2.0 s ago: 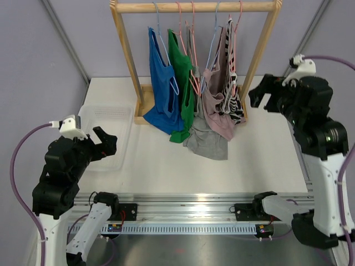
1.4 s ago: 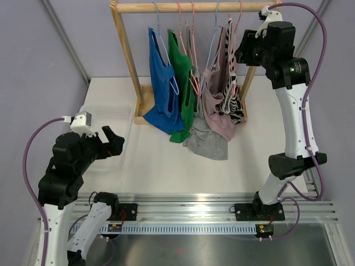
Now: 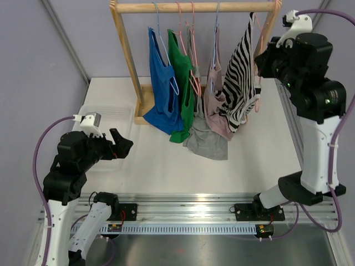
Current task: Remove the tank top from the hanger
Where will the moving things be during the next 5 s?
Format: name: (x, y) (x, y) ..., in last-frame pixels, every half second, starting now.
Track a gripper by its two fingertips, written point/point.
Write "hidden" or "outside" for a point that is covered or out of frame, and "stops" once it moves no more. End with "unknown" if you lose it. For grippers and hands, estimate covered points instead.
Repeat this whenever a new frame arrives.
black-and-white striped tank top: (240, 83) (244, 134) (240, 164) (239, 169) (231, 163) (220, 154) (210, 160) (203, 176) stops
pink wire hanger: (261, 57) (268, 114) (252, 146) (247, 148) (240, 149) (230, 152) (205, 125) (236, 75) (245, 66) (253, 54) (250, 50)
robot's left gripper: (113, 142)/(132, 142) (142, 130)/(157, 136) (194, 113)/(213, 130) (210, 118)/(221, 125) (208, 114)/(208, 114) (176, 114)/(176, 114) (164, 137)/(164, 137) (158, 154)/(158, 154) (135, 151)/(155, 157) (136, 152)/(155, 159) (148, 147)/(167, 155)
robot's right gripper: (258, 59)/(258, 59) (267, 129)/(267, 129) (251, 160)/(251, 160) (247, 158)/(247, 158) (246, 154)/(246, 154) (238, 164)/(238, 164) (219, 144)/(219, 144) (237, 98)/(237, 98) (256, 84)/(256, 84) (254, 53)/(254, 53) (247, 54)/(248, 54)

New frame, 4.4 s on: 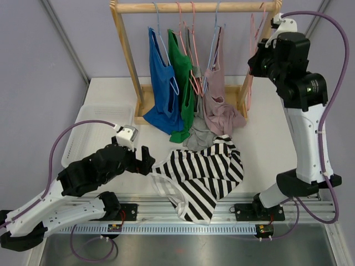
black-and-white striped tank top: (201, 177) (201, 177) (201, 177) (201, 177) (190, 165) (154, 136) (98, 133) (104, 137) stops
pink wire hanger: (254, 54) (250, 51) (247, 48) stops
light blue wire hanger: (212, 51) (212, 51) (212, 51) (212, 51) (212, 51) (212, 51) (212, 51) (212, 51) (212, 51) (221, 50) (229, 55)
robot's left gripper: (135, 152)/(155, 159) (144, 148)/(163, 156) (180, 148)/(197, 159) (203, 169)/(218, 181) (202, 169)/(202, 169) (135, 118)/(135, 118) (71, 104)/(71, 104) (78, 117)/(99, 108) (86, 124)/(109, 117) (100, 128)/(123, 125) (121, 133)/(142, 133)
robot's right gripper: (251, 62)/(251, 62) (249, 53)/(249, 53) (245, 72)/(267, 75) (255, 111)/(278, 111) (257, 117)/(279, 115) (255, 111)/(277, 109) (243, 98)/(263, 95) (220, 60)/(237, 62) (203, 55)/(219, 56) (219, 58)/(219, 58) (227, 52)/(227, 52)

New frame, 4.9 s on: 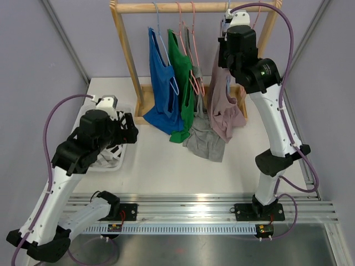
mauve tank top: (225, 100) (229, 109) (233, 137) (238, 158) (239, 158) (237, 157) (237, 157) (233, 155) (223, 161) (218, 159) (213, 165)
light blue wire hanger: (227, 49) (236, 74) (248, 114) (253, 141) (253, 141) (253, 139) (253, 139) (248, 143) (236, 148) (233, 96) (247, 63)
robot's left gripper: (115, 130)/(137, 130) (138, 128)/(157, 133) (179, 119)/(197, 131) (217, 115)/(228, 122) (215, 115)/(226, 122) (217, 117)/(223, 121) (217, 118)/(222, 121) (205, 112)/(205, 112) (165, 113)/(165, 113) (170, 146)/(170, 146) (163, 157)/(163, 157)
robot's right gripper: (225, 53)/(225, 53) (234, 61)/(234, 61) (246, 124)/(246, 124) (251, 153)/(251, 153) (252, 153)/(252, 153) (252, 150)/(252, 150) (252, 150)/(252, 150) (248, 155)/(248, 155) (245, 168)/(245, 168) (229, 123)/(229, 123) (248, 90)/(248, 90)

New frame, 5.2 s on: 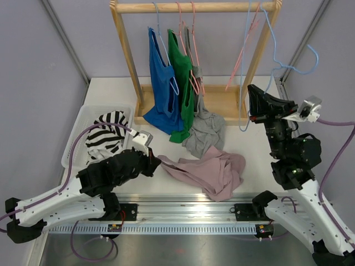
pink wire hanger: (244, 47) (246, 47) (245, 47) (247, 48) (249, 49) (249, 51) stops
mauve tank top: (209, 172) (206, 173) (206, 173) (206, 173) (207, 173) (210, 174) (197, 163) (143, 142) (90, 143) (100, 137) (104, 130)
light blue wire hanger: (261, 64) (248, 82) (235, 50) (236, 49) (241, 50) stops
robot's left gripper: (160, 160)/(160, 160) (142, 152)/(159, 157) (139, 155)/(158, 161) (145, 154)/(165, 161) (191, 161)/(209, 173) (206, 180)/(213, 185) (193, 159)/(194, 160) (109, 119)/(109, 119) (91, 125)/(91, 124) (93, 111)/(94, 110) (90, 127)/(108, 118)
robot's right gripper: (251, 85)/(251, 85) (242, 96)/(242, 96) (232, 52)/(232, 52) (231, 59)/(231, 59) (247, 75)/(272, 77) (273, 113)/(299, 114) (267, 112)/(292, 113) (260, 99)/(285, 100) (234, 77)/(256, 78) (210, 70)/(230, 71) (206, 62)/(225, 63)

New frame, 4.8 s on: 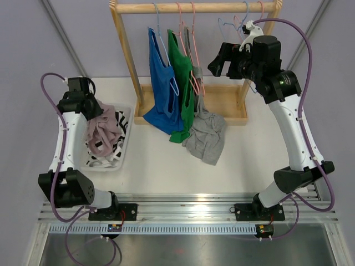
gray tank top: (204, 126) (204, 126) (204, 120) (206, 108) (212, 115) (220, 143) (223, 158) (215, 156) (208, 155) (205, 163) (202, 167)
pink wire hanger: (194, 53) (194, 53) (200, 50) (213, 44) (231, 67) (245, 117) (249, 142) (241, 148) (226, 142) (234, 91) (242, 71)
robot's left gripper: (95, 115)/(99, 113) (83, 122)/(104, 112) (96, 128)/(118, 122) (112, 127)/(134, 125) (128, 116)/(147, 119) (181, 107)/(200, 120) (212, 112)/(225, 123) (206, 111)/(206, 111) (151, 109)/(151, 109) (187, 153)/(187, 153) (170, 150)/(177, 153)
robot's right gripper: (210, 67)/(229, 68) (193, 57)/(210, 56) (203, 55)/(203, 55) (211, 48)/(211, 48) (229, 73)/(229, 73) (253, 136)/(253, 136) (252, 155)/(252, 155) (251, 157)/(251, 157) (242, 164)/(242, 164) (230, 111)/(230, 111) (246, 93)/(246, 93)

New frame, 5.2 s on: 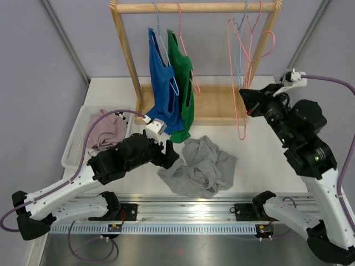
light blue wire hanger: (239, 50) (239, 50) (245, 49) (250, 49) (248, 48) (252, 49) (250, 50) stops
gray tank top: (200, 168) (200, 168) (200, 168) (200, 168) (202, 168) (195, 160) (156, 136) (99, 130) (100, 143) stops
pink wire hanger: (243, 73) (237, 54) (240, 50) (244, 50) stops
robot's left gripper: (164, 148)/(179, 155) (153, 147)/(171, 156) (150, 146)/(169, 155) (170, 150)/(188, 160) (197, 170)/(213, 182) (200, 171)/(200, 171) (143, 120)/(144, 120) (84, 115)/(84, 115) (96, 137)/(97, 137) (83, 133)/(102, 121) (89, 128)/(110, 120)
robot's right gripper: (242, 90)/(242, 90) (232, 53)/(232, 53) (243, 57)/(243, 57) (233, 56)/(253, 59) (253, 93)/(276, 92) (257, 107)/(279, 102) (254, 105)/(276, 100) (243, 88)/(264, 86) (217, 65)/(231, 64) (186, 60)/(202, 57) (185, 54)/(193, 51)

